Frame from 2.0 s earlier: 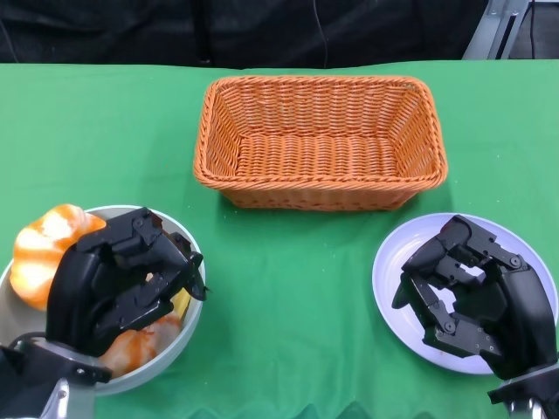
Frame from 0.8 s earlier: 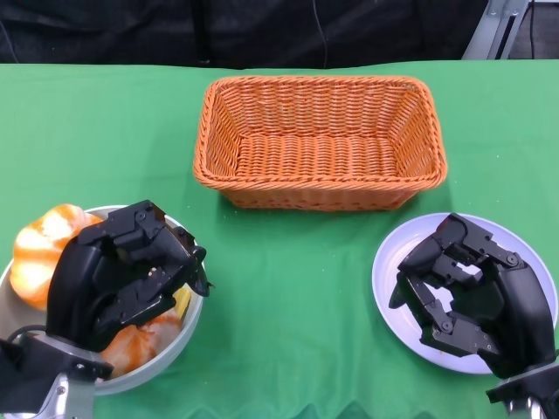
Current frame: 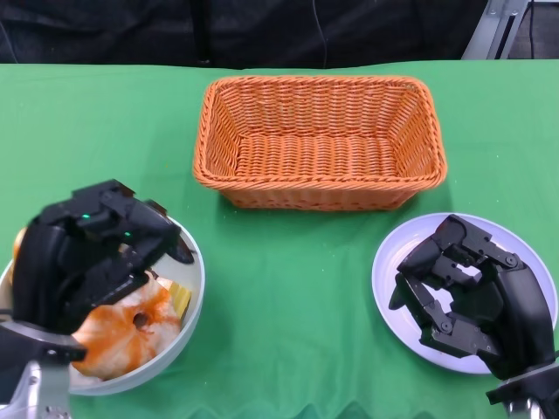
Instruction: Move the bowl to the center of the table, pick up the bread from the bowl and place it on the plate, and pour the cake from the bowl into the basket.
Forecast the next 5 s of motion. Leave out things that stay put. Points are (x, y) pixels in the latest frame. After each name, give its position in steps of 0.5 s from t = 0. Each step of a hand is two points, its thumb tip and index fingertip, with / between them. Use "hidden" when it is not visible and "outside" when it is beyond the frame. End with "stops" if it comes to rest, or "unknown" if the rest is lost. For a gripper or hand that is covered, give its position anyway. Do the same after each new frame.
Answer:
grey bowl: (100, 300) (100, 300) (100, 300) (100, 300) (100, 300) (100, 300) (100, 300) (101, 299) (113, 295) (147, 292) (183, 294)
ring-shaped bread: (120, 323) (120, 323) (120, 323) (120, 323) (120, 323) (120, 323) (120, 323) (121, 322) (134, 318) (169, 315) (206, 316)
ring-shaped bread: (65, 258) (65, 258) (65, 258) (65, 258) (65, 258) (65, 258) (65, 258) (69, 256) (84, 251) (111, 250) (138, 254)
yellow cake slice: (163, 309) (163, 309) (163, 309) (163, 309) (163, 309) (163, 309) (163, 309) (165, 308) (176, 305) (206, 302) (234, 301)
chocolate cake slice: (129, 292) (129, 292) (129, 292) (129, 292) (129, 292) (129, 292) (129, 292) (131, 291) (143, 287) (172, 285) (201, 286)
pink cake slice: hidden hidden hidden hidden hidden hidden hidden hidden hidden (146, 343) (179, 347)
left black robot hand: (176, 230)/(175, 232) (114, 204)/(121, 155) (62, 225)/(73, 172) (10, 245)/(25, 189) (14, 245)/(17, 187) (31, 240)/(18, 181) (49, 236)/(20, 175) (59, 232)/(31, 180) (74, 223)/(46, 176) (114, 229)/(79, 174) (144, 234)/(112, 177)

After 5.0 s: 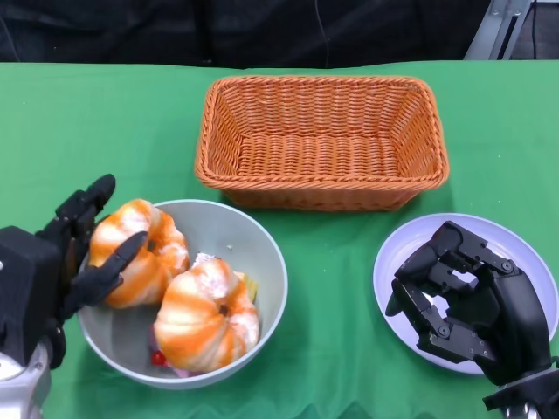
grey bowl: (183, 294) (221, 296) (255, 300) (280, 306) (285, 309) (279, 310) (270, 311) stops
ring-shaped bread: (206, 316) (246, 317) (280, 322) (306, 327) (313, 329) (308, 329) (302, 328) stops
ring-shaped bread: (138, 254) (169, 260) (199, 265) (220, 274) (224, 281) (219, 285) (212, 288) stops
yellow cake slice: (234, 301) (265, 301) (292, 304) hidden hidden hidden (308, 310) stops
chocolate cake slice: (201, 286) (232, 288) (260, 291) (281, 296) (286, 299) (283, 300) (277, 301) stops
pink cake slice: (179, 347) (216, 349) (245, 352) (268, 357) (277, 361) (276, 362) stops
left black robot hand: (144, 234)/(112, 177) (177, 240)/(141, 185) (201, 242)/(166, 187) (214, 250)/(186, 196) (218, 257)/(192, 203) (206, 249)/(177, 190) (177, 225)/(142, 155) (144, 217)/(146, 187) (127, 222)/(135, 203) (127, 231)/(133, 217) (141, 240)/(141, 236)
right black robot hand: (395, 281)/(397, 275) (394, 282)/(397, 276) (394, 283)/(397, 277) (394, 283)/(396, 277) (394, 284)/(395, 278) (394, 284)/(395, 278) (393, 284)/(395, 278) (398, 282)/(401, 275) (401, 282)/(402, 273) (400, 283)/(398, 268) (385, 288)/(371, 249)

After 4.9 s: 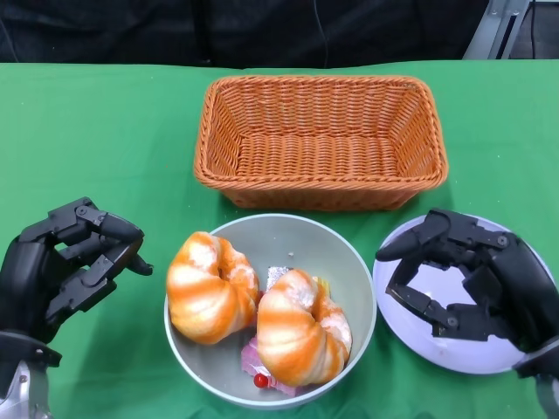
ring-shaped bread: (302, 328) (302, 328) (302, 328) (302, 328) (302, 328) (302, 328) (302, 328) (302, 327) (296, 326) (291, 329) (287, 332)
left black robot hand: (140, 240)/(140, 236) (144, 241)/(144, 236) (147, 239)/(148, 234) (151, 229)/(151, 227) (157, 228)/(156, 225) (161, 227)/(161, 223) (164, 223)/(164, 220) (161, 219)/(162, 214) stops
right black robot hand: (389, 289)/(378, 256) (371, 286)/(343, 222) (349, 291)/(305, 207) (331, 308)/(278, 218) (329, 327)/(274, 233) (322, 341)/(268, 246) (317, 349)/(268, 264) (313, 353)/(267, 268) (304, 349)/(258, 270) (291, 347)/(249, 274) (279, 346)/(248, 285)

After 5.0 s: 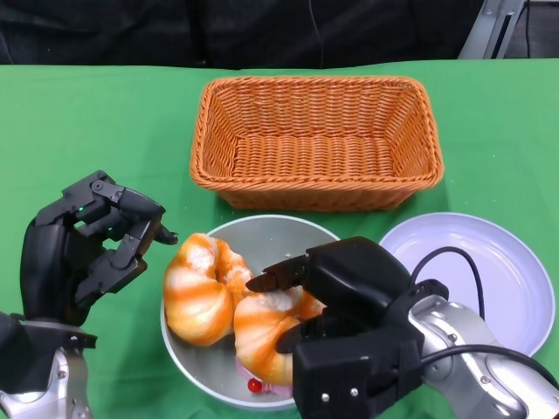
ring-shaped bread: (287, 332) (285, 336) (284, 337) (285, 335) (285, 335) (285, 335) (281, 340) (280, 343) (279, 337) (278, 328) (277, 320)
ring-shaped bread: (208, 289) (209, 282) (210, 277) (210, 277) (210, 277) (210, 277) (210, 277) (210, 277) (211, 275) (213, 272) (215, 270)
pink cake slice: (267, 366) (263, 364) (259, 362) (259, 362) (259, 362) (259, 362) (259, 362) hidden hidden hidden (259, 358)
right black robot hand: (279, 346)/(248, 285) (275, 316)/(250, 283) (282, 279)/(258, 269) (284, 270)/(262, 264) (294, 306)/(255, 269) (294, 326)/(250, 261) (289, 337)/(244, 278) (283, 340)/(238, 287) (283, 330)/(240, 282) (283, 318)/(245, 275) (284, 306)/(250, 268)

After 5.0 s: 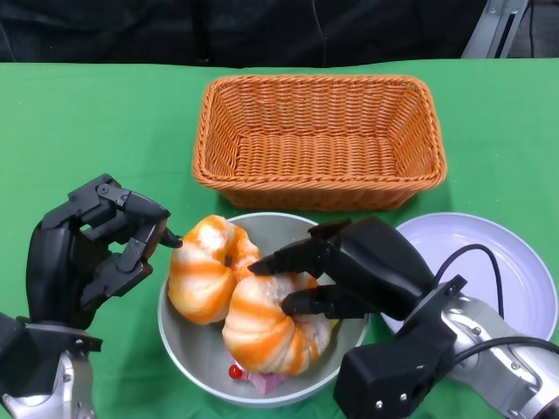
ring-shaped bread: (277, 320) (274, 296) (282, 262) (300, 234) (348, 223) (403, 215) (437, 225) (457, 246) (455, 265) (454, 286) (453, 298)
left black robot hand: (165, 220)/(167, 215) (164, 221)/(166, 215) (158, 222)/(160, 216) (156, 223)/(158, 216) (154, 222)/(156, 216) (152, 221)/(153, 216) stops
right black robot hand: (284, 306)/(250, 268) (285, 282)/(253, 244) (296, 247)/(269, 207) (315, 224)/(298, 182) (367, 214)/(358, 172) (425, 207)/(425, 164) (462, 216)/(468, 176) (484, 236)/(493, 201) (481, 254)/(488, 218) (479, 274)/(484, 239) (481, 287)/(481, 252)

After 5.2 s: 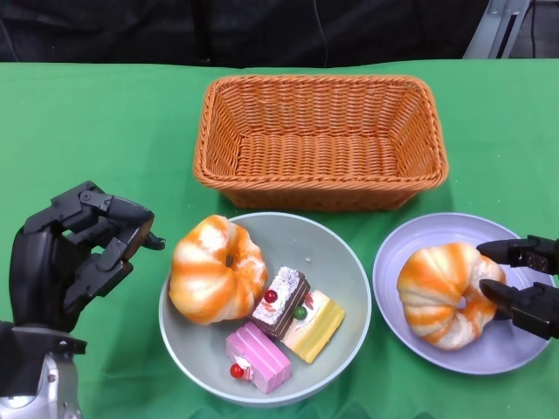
ring-shaped bread: (451, 295) (426, 272) (434, 292) stops
left black robot hand: (150, 221)/(151, 216) (151, 221)/(152, 216) (152, 223)/(153, 217) (151, 222)/(152, 217) (150, 221)/(151, 217) (149, 219)/(149, 215) (145, 211)/(145, 208) (148, 206)/(147, 203) (150, 208)/(149, 205) (154, 210)/(154, 208) (157, 210)/(156, 208)
right black robot hand: (482, 285)/(479, 249) (477, 278)/(473, 236) (476, 265)/(478, 216) (434, 272)/(428, 213) (392, 279)/(379, 211) (350, 291)/(327, 217) (306, 325)/(269, 253) (294, 336)/(258, 273) (289, 326)/(256, 265) (276, 309)/(244, 249) (273, 300)/(244, 240)

